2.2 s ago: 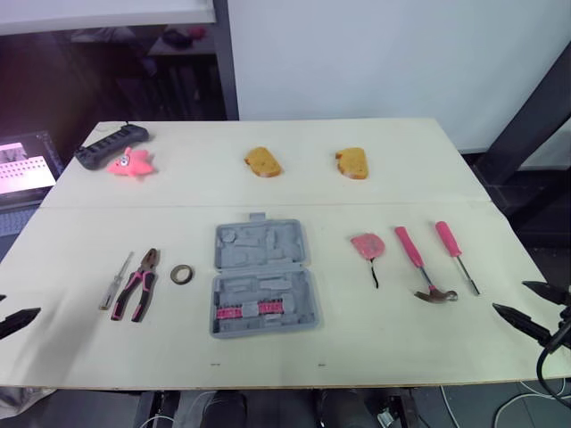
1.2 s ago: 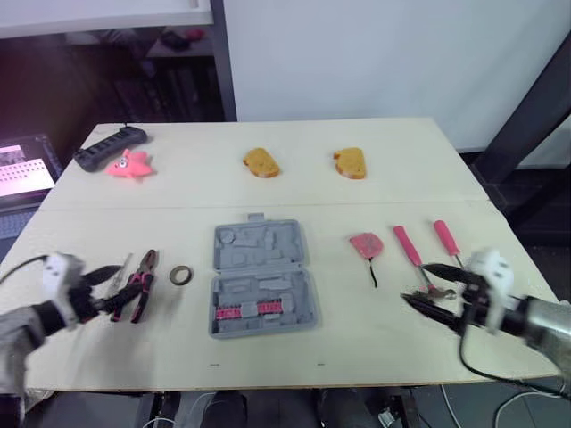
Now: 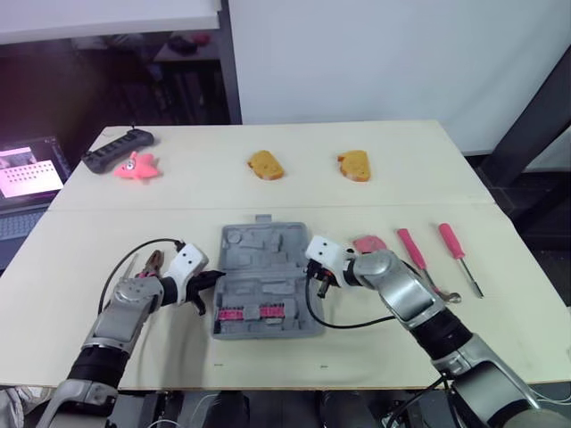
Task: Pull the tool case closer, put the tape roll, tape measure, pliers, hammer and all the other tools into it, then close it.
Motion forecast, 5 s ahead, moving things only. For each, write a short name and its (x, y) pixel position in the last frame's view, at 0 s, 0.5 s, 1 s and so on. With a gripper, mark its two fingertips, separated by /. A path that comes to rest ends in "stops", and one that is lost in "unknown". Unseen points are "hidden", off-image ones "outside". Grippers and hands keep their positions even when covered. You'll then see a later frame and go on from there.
grey tool case: (267, 281) (264, 305) (262, 333) (259, 344) (255, 344) (255, 344) (256, 344) (258, 341) stops
black tape roll: (186, 276) (184, 278) (182, 280) (181, 281) (177, 283) (176, 282) (176, 280) (178, 276) (174, 277) (177, 276) (178, 275)
pink and black pliers: (143, 286) (141, 288) (139, 291) (136, 291) (132, 293) (132, 293) (131, 291) (132, 287) (128, 289) (132, 286) (133, 286)
left gripper: (223, 274)/(226, 275) (219, 296)/(222, 297) (215, 323)/(218, 325) (211, 331)/(214, 333) (208, 333)/(210, 335) (201, 335)/(204, 337) (143, 334)/(151, 339) (9, 314)/(35, 326) outside (100, 283)/(117, 309) (176, 267)/(173, 302)
right gripper: (305, 268)/(303, 272) (307, 293)/(305, 297) (310, 321)/(308, 325) (308, 331)/(306, 334) (304, 330)/(302, 333) (311, 328)/(309, 332) (373, 315)/(366, 325) (499, 297)/(474, 328) (522, 306)/(494, 332) (401, 267)/(383, 304) (325, 252)/(314, 294)

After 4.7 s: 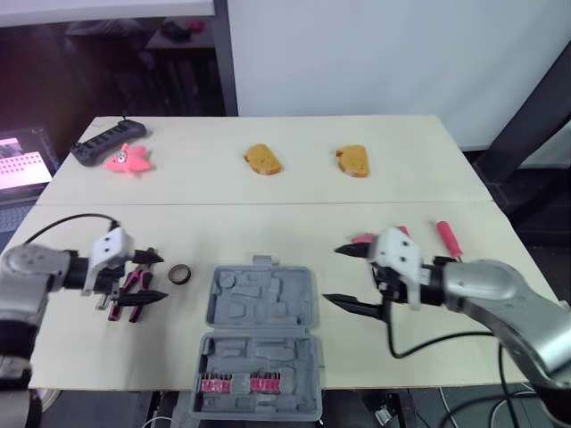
black tape roll: (179, 275) (178, 276) (192, 271) (207, 266) (220, 271) (225, 277) stops
left gripper: (164, 260)/(169, 295) (184, 271)/(176, 306) (197, 270)/(192, 293) (210, 270)/(208, 280) (222, 275)/(220, 281) (227, 281)/(224, 287) (232, 276)/(223, 293) (236, 262)/(223, 292) (238, 273)/(233, 286) (236, 278)/(234, 285) (236, 271)/(233, 281)
right gripper: (334, 251)/(322, 295) (319, 252)/(308, 293) (316, 249)/(303, 290) (313, 246)/(299, 286) (313, 247)/(297, 286) (313, 249)/(296, 287) stops

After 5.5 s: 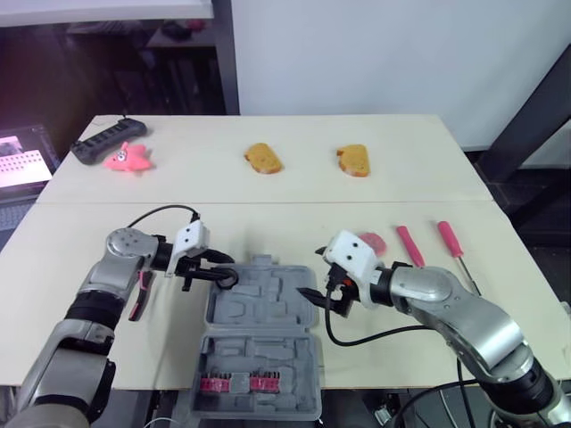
pink tape measure: (369, 245) (369, 245) (369, 245) (369, 245) (369, 245) (368, 247) (368, 247) (368, 247) (368, 247) (368, 247) (366, 310)
left gripper: (236, 261)/(233, 276) (233, 271)/(231, 285) (232, 273)/(231, 287) (212, 252)/(212, 267) (40, 282)/(54, 292) (8, 309)/(36, 326) (68, 291)/(93, 316) (189, 277)/(200, 318) (200, 284)/(207, 328) (211, 292)/(215, 339) (218, 293)/(221, 340)
right gripper: (315, 251)/(296, 288) (315, 251)/(296, 288) (314, 253)/(295, 291) (341, 240)/(319, 275) (470, 292)/(442, 320) (503, 311)/(472, 335) (460, 297)/(432, 319) (385, 274)/(363, 276) (381, 272)/(368, 273) (377, 270)/(372, 271) (374, 337)/(369, 338)

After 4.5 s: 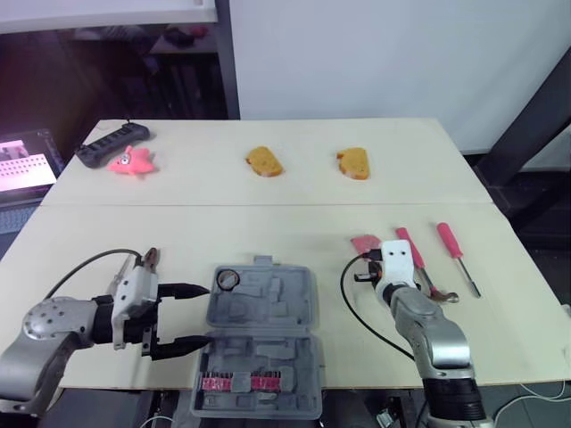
pink tape measure: (368, 247) (366, 310) (367, 351) (368, 350) (368, 350) (368, 350) (364, 346) (342, 325) (320, 304) (301, 286) (292, 283)
left gripper: (211, 292)/(215, 339) (218, 293)/(221, 340) (226, 296)/(226, 342) (226, 297)/(226, 344) (226, 300)/(227, 348) (219, 307)/(219, 359) (213, 311)/(213, 365) (210, 300)/(211, 351) (207, 289)/(210, 336) (205, 280)/(209, 325) (208, 281)/(212, 327)
right gripper: (377, 270)/(372, 271) (374, 337)/(369, 338) (372, 380)/(368, 382) (375, 375)/(340, 384) (390, 334)/(368, 372) (374, 331)/(374, 374) (356, 326)/(374, 371) (336, 308)/(347, 347) (316, 291)/(320, 322) (298, 276)/(297, 302) (291, 273)/(289, 299)

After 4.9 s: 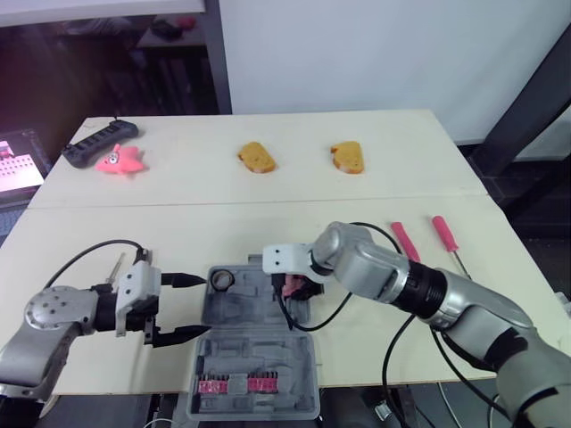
left gripper: (207, 281)/(211, 327) (210, 282)/(214, 328) (210, 283)/(215, 329) (211, 283)/(214, 329) (208, 284)/(213, 330) (207, 284)/(212, 330) (207, 285)/(211, 330) (206, 285)/(211, 330) (158, 286)/(170, 325) (42, 289)/(70, 315) (56, 292)/(85, 315)
right gripper: (292, 273)/(290, 299) (287, 275)/(285, 300) (289, 269)/(285, 295) (292, 269)/(285, 284) (295, 267)/(289, 287) (294, 266)/(288, 287) (294, 268)/(288, 288) (295, 273)/(288, 293) (334, 277)/(323, 301) (429, 281)/(410, 312) (417, 275)/(397, 308)

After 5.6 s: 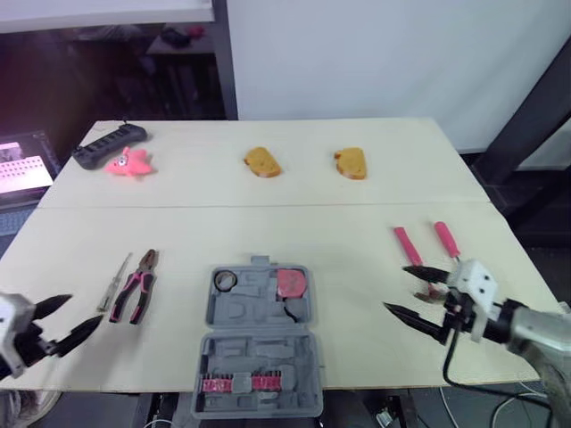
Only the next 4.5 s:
pink and black pliers: (136, 286) (138, 284) (140, 284) (142, 284) (143, 284) (147, 268) (176, 258) (215, 261) (219, 261) (222, 262)
left gripper: (73, 295)/(103, 315) (136, 273)/(165, 274) (130, 277)/(161, 279) (132, 277)/(162, 279) (134, 277)/(162, 279) (147, 257)/(167, 266) (185, 244)/(195, 263) (226, 251)/(228, 271) (231, 251)/(232, 272) (234, 252)/(236, 273)
right gripper: (401, 267)/(382, 302) (313, 259)/(307, 309) (309, 259)/(300, 307) (309, 258)/(299, 306) (310, 258)/(299, 304) (307, 247)/(296, 295) (286, 235)/(278, 279) (250, 249)/(244, 280) (248, 254)/(245, 277) (247, 260)/(246, 269)

